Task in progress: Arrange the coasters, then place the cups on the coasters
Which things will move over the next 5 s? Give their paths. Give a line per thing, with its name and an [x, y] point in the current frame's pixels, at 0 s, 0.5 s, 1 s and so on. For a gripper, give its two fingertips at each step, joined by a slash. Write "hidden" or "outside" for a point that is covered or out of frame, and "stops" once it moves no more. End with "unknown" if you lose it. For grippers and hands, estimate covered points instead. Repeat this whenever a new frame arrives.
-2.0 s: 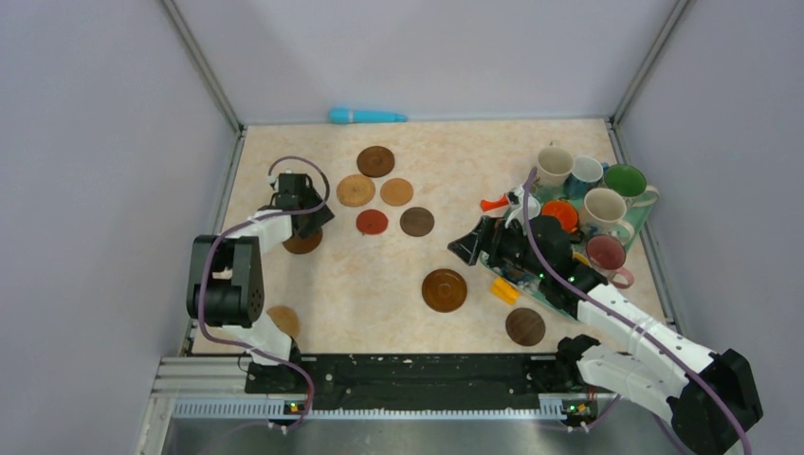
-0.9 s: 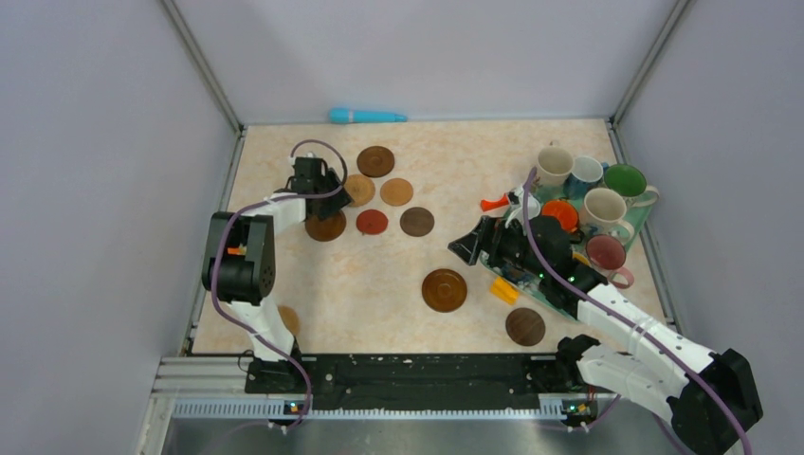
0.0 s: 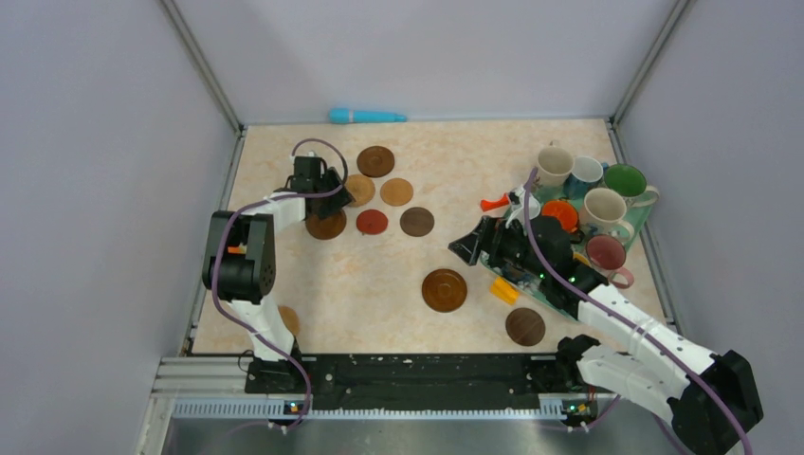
large brown wooden coaster: [443, 290] [443, 290] [443, 290] [443, 290] [443, 290] [443, 290] [439, 289] [420, 282] [406, 270] [399, 263] [398, 262]
robot's left gripper: [340, 210]/[355, 200] [342, 211]/[357, 201] [339, 205]/[359, 190] [317, 208]/[347, 198] [314, 238]/[345, 232] [314, 238]/[345, 234] [308, 245]/[341, 240] [305, 247]/[338, 241] [302, 248]/[336, 242] stops
robot's right gripper: [450, 244]/[475, 242] [450, 244]/[475, 242] [457, 248]/[484, 249] [470, 254]/[494, 259] [480, 282]/[496, 287] [444, 298]/[461, 297] [423, 291]/[437, 289] [399, 279]/[410, 278] [384, 265]/[395, 263] [379, 258]/[390, 257] [380, 257]/[391, 256]

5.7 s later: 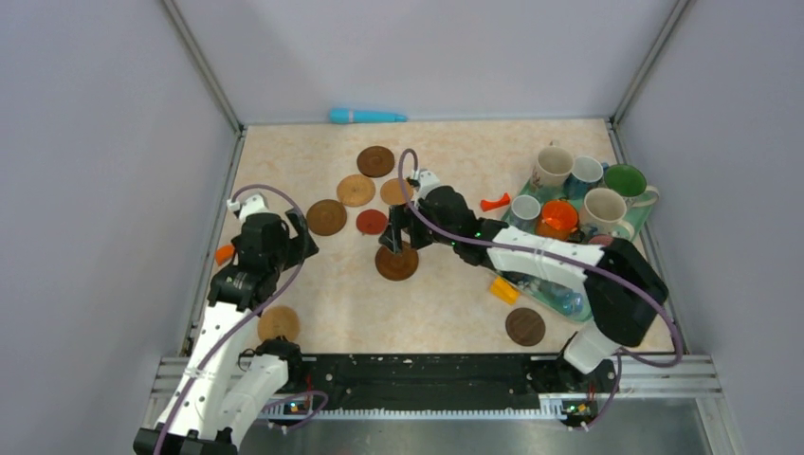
light tan coaster: [279, 326] [279, 326] [279, 326] [279, 326] [288, 317] [307, 301] [317, 295] [317, 295] [319, 292] [328, 277] [336, 262]
robot's left gripper: [275, 256]/[310, 239] [278, 292]/[304, 263] [283, 317]/[302, 285] [289, 312]/[309, 282] [298, 306]/[321, 278] [323, 286]/[345, 262] [330, 276]/[350, 257] [301, 304]/[320, 282] [308, 314]/[323, 294] [322, 295]/[337, 278] [333, 281]/[347, 264]
robot's right gripper: [381, 239]/[408, 229] [417, 254]/[448, 243] [428, 251]/[459, 240] [431, 250]/[463, 240] [433, 251]/[465, 241] stops

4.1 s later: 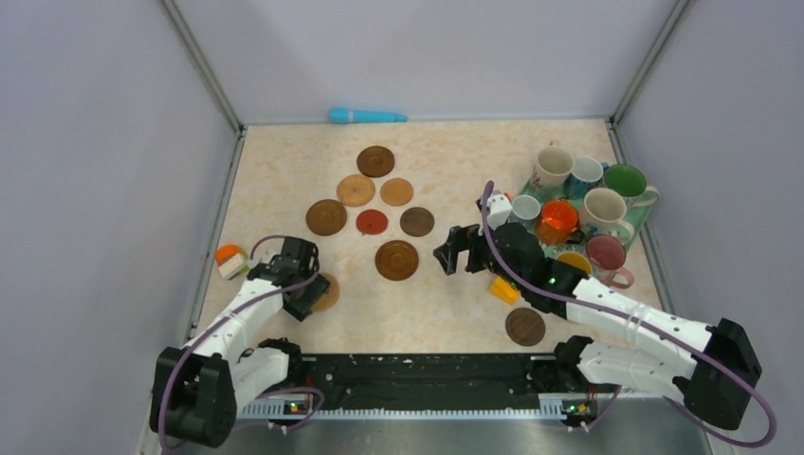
light tan coaster: [319, 292] [330, 273] [336, 262] [337, 259] [337, 259] [337, 259] [341, 255] stops
robot's left gripper: [311, 311]/[325, 292] [326, 291]/[340, 274] [334, 280]/[348, 263] [323, 283]/[339, 267] [318, 282]/[339, 266] [323, 274]/[343, 260] [329, 270]/[348, 257] [332, 268]/[352, 255] [325, 236]/[355, 226] [310, 232]/[344, 227] [303, 234]/[338, 229]
robot's right gripper: [436, 249]/[468, 240] [436, 249]/[469, 239] [437, 248]/[470, 239] [437, 247]/[470, 239] [439, 247]/[472, 238] [441, 248]/[474, 240] [440, 249]/[473, 241] [442, 253]/[474, 247] [454, 276]/[470, 272] [472, 307]/[472, 307] [501, 315]/[502, 315]

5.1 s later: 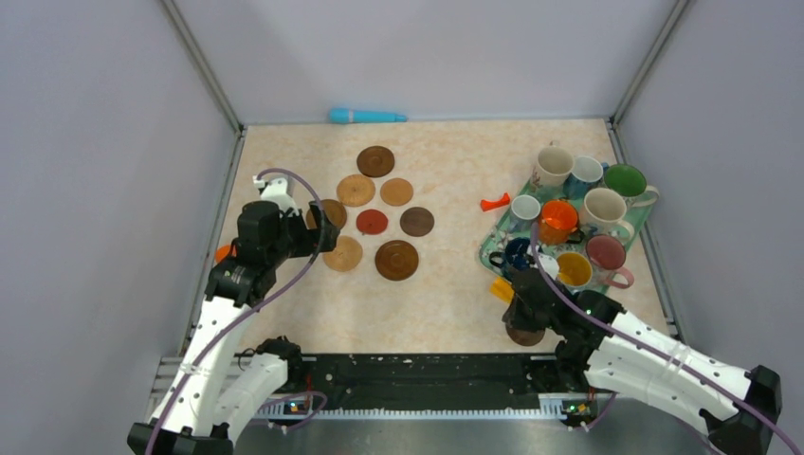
dark walnut coaster: [525, 327] [525, 327] [521, 328] [506, 331] [480, 333] [442, 326] [404, 317] [395, 315] [393, 314] [393, 314] [386, 313]
robot's left gripper: [302, 234]/[337, 229] [299, 234]/[334, 229] [295, 234]/[331, 228] [294, 234]/[330, 227] [290, 234]/[327, 227] [276, 237]/[314, 227] [260, 239]/[298, 225] stops
robot's right gripper: [504, 317]/[505, 317] [515, 322]/[516, 322] [511, 325]/[512, 325] [491, 326]/[492, 327] [466, 324]/[466, 324] [427, 320]/[427, 320] [387, 318]/[387, 317] [379, 300]/[382, 298] [408, 314]/[418, 308] [405, 321]/[417, 318] [394, 315]/[404, 313]

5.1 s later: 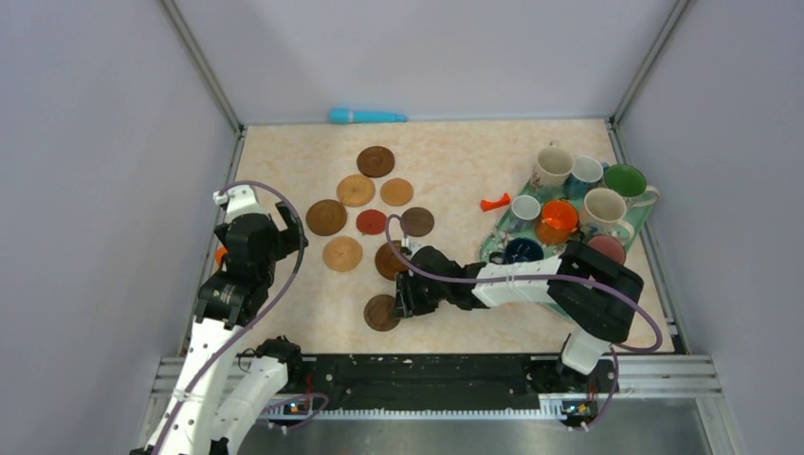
dark walnut coaster: [383, 313] [383, 313] [382, 313] [366, 312] [366, 312] [367, 309] [370, 300] [367, 292] stops
robot's left gripper: [257, 240]/[295, 225] [257, 240]/[295, 225] [256, 240]/[295, 225] [256, 240]/[294, 225] [254, 240]/[292, 224] [253, 240]/[291, 224] [253, 240]/[291, 224] [253, 240]/[291, 224] [254, 240]/[292, 224] [271, 236]/[308, 225] [287, 235]/[324, 229]
robot's right gripper: [392, 316]/[402, 313] [394, 313]/[403, 309] [395, 315]/[402, 312] [380, 306]/[384, 305] [372, 307]/[376, 305] [362, 304]/[365, 302] [360, 285]/[364, 283] [354, 278]/[358, 276] [357, 276]/[361, 274] [386, 227]/[407, 221] [482, 218]/[517, 219]

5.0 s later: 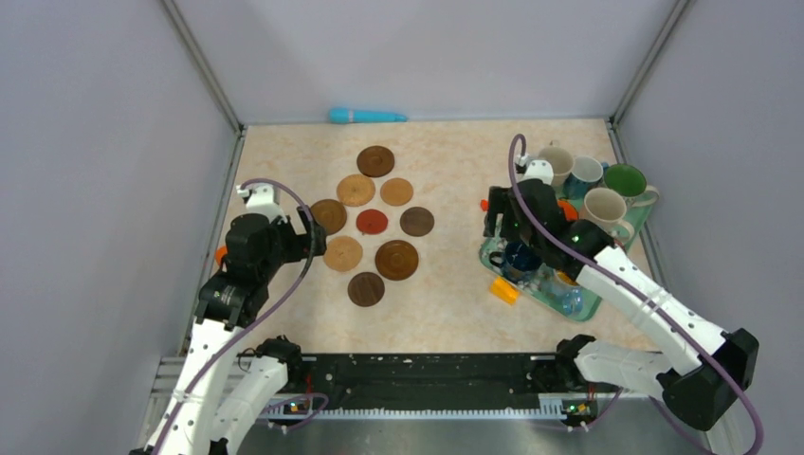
dark blue mug: [520, 258] [520, 258] [520, 258] [520, 257] [518, 255] [513, 244] [491, 255] [467, 275] [451, 287] [447, 287] [443, 290]
robot's left gripper: [288, 235]/[325, 229] [290, 236]/[327, 230] [290, 236]/[327, 231] [290, 236]/[326, 231] [290, 237]/[327, 231] [291, 237]/[326, 232] [321, 237]/[348, 235] [370, 243]/[390, 244] [413, 258]/[432, 263] [425, 267]/[443, 272] [433, 272]/[438, 273]
robot's right gripper: [488, 219]/[520, 219] [505, 240]/[522, 241] [503, 255]/[516, 256] [503, 254]/[510, 254] [505, 254]/[506, 254] [504, 239]/[505, 239] [474, 246]/[474, 246] [455, 281]/[456, 280] [442, 287]/[442, 286] [438, 290]/[439, 289] [433, 290]/[434, 289]

